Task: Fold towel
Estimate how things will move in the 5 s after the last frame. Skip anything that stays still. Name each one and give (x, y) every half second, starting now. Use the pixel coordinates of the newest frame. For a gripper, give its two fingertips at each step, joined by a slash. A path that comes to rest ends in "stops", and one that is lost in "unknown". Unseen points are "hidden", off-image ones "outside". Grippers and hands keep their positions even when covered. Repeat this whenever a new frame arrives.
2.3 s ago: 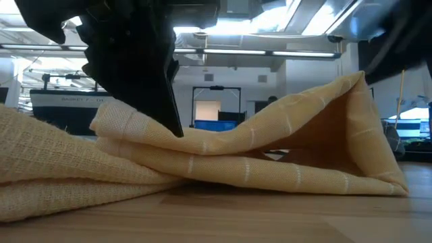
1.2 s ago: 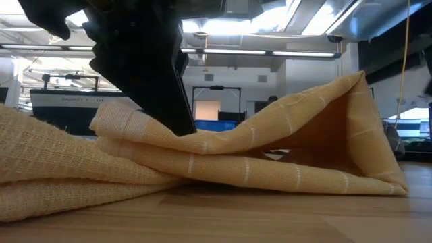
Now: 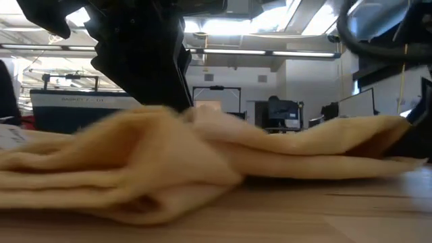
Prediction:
yellow checked towel: (300, 146) (321, 150) (318, 152) (309, 151) (307, 150) (307, 150) (307, 150) (307, 150) (307, 150) (298, 146) (282, 139)
yellow waffle-weave towel: (121, 167) (140, 169) (138, 168) (130, 166) (127, 166) (127, 166) (127, 166) (127, 166) (127, 166) (116, 167) (97, 168)
robot's left gripper: (194, 133)/(191, 137) (196, 131)/(193, 135) (259, 75)/(266, 65) (206, 163)/(205, 171) (219, 73)/(221, 67) (144, 114)/(137, 114) (210, 74)/(214, 67) (168, 87)/(162, 78) (149, 75)/(138, 65) stops
robot's right gripper: (389, 145)/(392, 131) outside (412, 23)/(399, 22) outside/(417, 144) outside/(411, 68) outside/(420, 79) (416, 71)/(411, 72) (366, 114)/(371, 125) (369, 146)/(375, 162) (342, 150)/(349, 168) (333, 150)/(333, 151)

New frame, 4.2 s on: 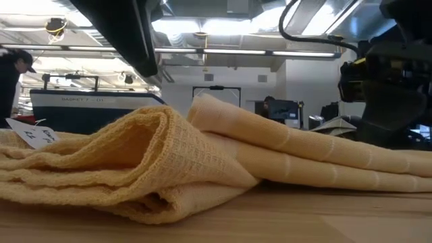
yellow checked towel: (307, 150) (292, 143) (276, 137) (267, 130) (269, 122) (270, 118) (268, 117) (266, 115) stops
yellow waffle-weave towel: (127, 166) (108, 167) (89, 168) (81, 169) (91, 169) (99, 168) (101, 167) (103, 167) (106, 166) stops
robot's left gripper: (150, 74)/(140, 64) (148, 74)/(137, 63) (144, 73)/(133, 63) (185, 25)/(185, 16) (218, 78)/(220, 72) (250, 74)/(252, 57) (258, 83)/(260, 64) (265, 69)/(262, 43) (267, 72)/(266, 49) (254, 58)/(253, 41) (267, 71)/(264, 54)
robot's right gripper: (356, 143)/(360, 163) (339, 148)/(342, 162) (331, 144)/(331, 145) (300, 70)/(300, 70) (299, 71)/(299, 71) (294, 69)/(294, 69) (289, 64)/(289, 64) stops

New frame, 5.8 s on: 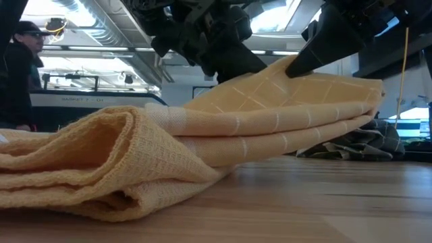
yellow checked towel: (265, 115) (267, 115) (267, 115) (267, 114) (267, 113) (270, 111) (270, 108) (270, 107) (270, 105) (275, 96) (281, 86)
yellow waffle-weave towel: (108, 166) (108, 166) (108, 166) (108, 166) (108, 166) (108, 166) (109, 166) (113, 166) (118, 167) stops
robot's left gripper: (266, 85)/(263, 69) (259, 53)/(258, 34) (259, 80)/(259, 54) (268, 81)/(262, 50) (269, 91)/(266, 68) (268, 73)/(260, 40) (274, 73)/(268, 43) (276, 70)/(270, 44) (276, 60)/(275, 59) (277, 55)/(277, 55) (278, 30)/(278, 30)
robot's right gripper: (286, 62)/(286, 62) (289, 62)/(288, 62) (288, 61)/(288, 61) (287, 60)/(286, 60) (284, 51)/(284, 51) (287, 57)/(287, 57) (287, 53)/(286, 53) (286, 58)/(286, 58) (283, 48)/(280, 49) (393, 0)/(367, 23) (412, 22)/(385, 56)

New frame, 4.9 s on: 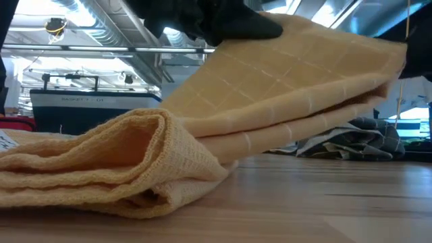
yellow checked towel: (281, 86) (280, 86) (276, 79) (257, 60) (215, 33) (141, 20) (85, 34) (138, 95) (130, 101) (131, 108) (135, 124)
robot's left gripper: (278, 32)/(278, 31) (278, 30)/(278, 30) (278, 27)/(278, 27) outside outside outside outside (141, 42)/(142, 42) (149, 67)/(155, 65) (151, 42)/(161, 34) (150, 41)/(158, 33)
robot's right gripper: (401, 38)/(381, 63) (378, 28)/(355, 71) (357, 59)/(354, 64) outside outside outside outside (233, 49)/(233, 50) (242, 92)/(241, 92) (296, 53)/(288, 54) (292, 87)/(285, 89)

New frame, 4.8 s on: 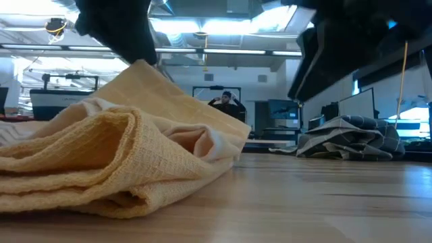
yellow checked towel: (135, 120) (135, 129) (135, 138) (105, 137) (91, 135) stops
yellow waffle-weave towel: (111, 169) (111, 169) (111, 168) (127, 171) (135, 172) stops
gray checked towel: (350, 139) (350, 139) (350, 139) (350, 139) (350, 139) (350, 139) (350, 140) (347, 139) (341, 136) (324, 118) (305, 89)
robot's left gripper: (143, 66)/(153, 62) (131, 68)/(138, 65) (127, 124)/(132, 114) (97, 158)/(99, 150) (120, 81)/(125, 66) (175, 104)/(184, 97) (173, 118)/(180, 116) (173, 118)/(180, 116) (173, 118)/(180, 116) (193, 92)/(199, 87) outside
robot's right gripper: (299, 85)/(291, 85) (280, 95)/(275, 101) (228, 96)/(233, 106) (208, 152)/(215, 150) (170, 116)/(180, 117) (305, 63)/(301, 60) (338, 120)/(338, 114) (337, 123)/(337, 122) (327, 121)/(327, 121) (319, 41)/(319, 41) outside

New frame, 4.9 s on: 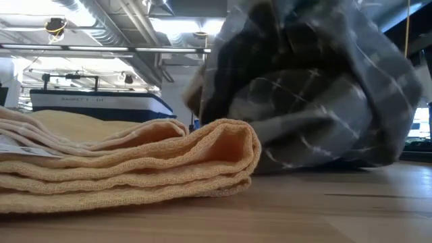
gray checked towel: (304, 89) (310, 90) (315, 91) (313, 91) (297, 93) (287, 95) (295, 100) (301, 93) (302, 94) (302, 94) (287, 79)
robot's left gripper: outside outside (253, 30)/(263, 21) (249, 52)/(258, 45) (210, 89)/(216, 88) (193, 81)/(193, 81) (204, 48)/(204, 48) (215, 44)/(215, 43) (216, 43)/(217, 43) (221, 39)/(221, 39) outside
robot's right gripper: outside outside outside outside outside outside (391, 36)/(381, 49) outside outside (239, 34)/(241, 23) outside

